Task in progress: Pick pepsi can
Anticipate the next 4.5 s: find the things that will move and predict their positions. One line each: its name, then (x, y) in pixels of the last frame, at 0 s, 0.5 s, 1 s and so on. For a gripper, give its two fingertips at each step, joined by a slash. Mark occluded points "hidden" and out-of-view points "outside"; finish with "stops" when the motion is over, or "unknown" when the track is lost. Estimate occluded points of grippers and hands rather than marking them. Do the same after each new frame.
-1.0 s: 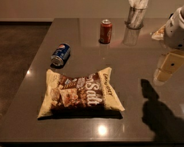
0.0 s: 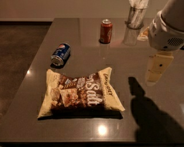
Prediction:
robot gripper: (138, 39)/(150, 85) (117, 39)/(133, 80) (96, 35)/(114, 71) (80, 35)/(101, 66) (64, 35)/(89, 63) (55, 38)/(84, 60) (50, 42)/(81, 60) (49, 47)/(76, 60) (53, 54)/(69, 59) (53, 53)/(68, 60)

